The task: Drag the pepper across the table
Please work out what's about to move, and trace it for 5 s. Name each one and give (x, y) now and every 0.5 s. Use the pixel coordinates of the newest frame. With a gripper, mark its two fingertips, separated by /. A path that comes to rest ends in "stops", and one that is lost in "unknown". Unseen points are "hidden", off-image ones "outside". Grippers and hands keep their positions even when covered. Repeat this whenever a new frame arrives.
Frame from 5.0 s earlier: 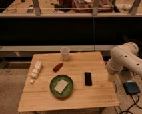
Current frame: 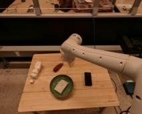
robot's right gripper: (70, 66)/(62, 57) (69, 66)/(60, 58) (70, 62)/(61, 55) (68, 59)/(59, 52) (66, 61)/(57, 54) (65, 63)/(56, 58) (65, 64)/(56, 59) (64, 65)/(55, 60) (63, 67)/(54, 62) (63, 69)/(54, 64) (61, 68)/(55, 64)

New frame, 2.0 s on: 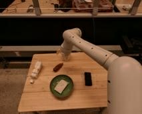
dark red pepper: (58, 67) (58, 67) (58, 67) (58, 67) (58, 67) (58, 67) (58, 67) (56, 68) (55, 69) (53, 69) (51, 70)
robot's right gripper: (66, 61)/(57, 54) (65, 63)/(56, 58) (65, 64)/(56, 59) (64, 65)/(55, 60) (63, 67)/(54, 62) (63, 69)/(54, 64) (61, 68)/(55, 64) (61, 68)/(54, 65) (59, 68)/(52, 65) (55, 68)/(51, 67) (53, 69)/(48, 67)

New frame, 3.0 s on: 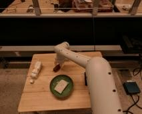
dark red pepper: (58, 67) (56, 68) (55, 69) (53, 69) (51, 70) (49, 70) (47, 71) (46, 72) (44, 72) (43, 73) (44, 75)
robot's right gripper: (61, 68)/(55, 64) (61, 68)/(54, 65) (59, 68)/(52, 65) (55, 68)/(51, 67) (53, 69)/(48, 67) (50, 70)/(45, 69) (48, 71)/(43, 70) (47, 71)/(43, 70) (45, 72)/(41, 71) (44, 73)/(42, 72) (44, 74)/(43, 74)

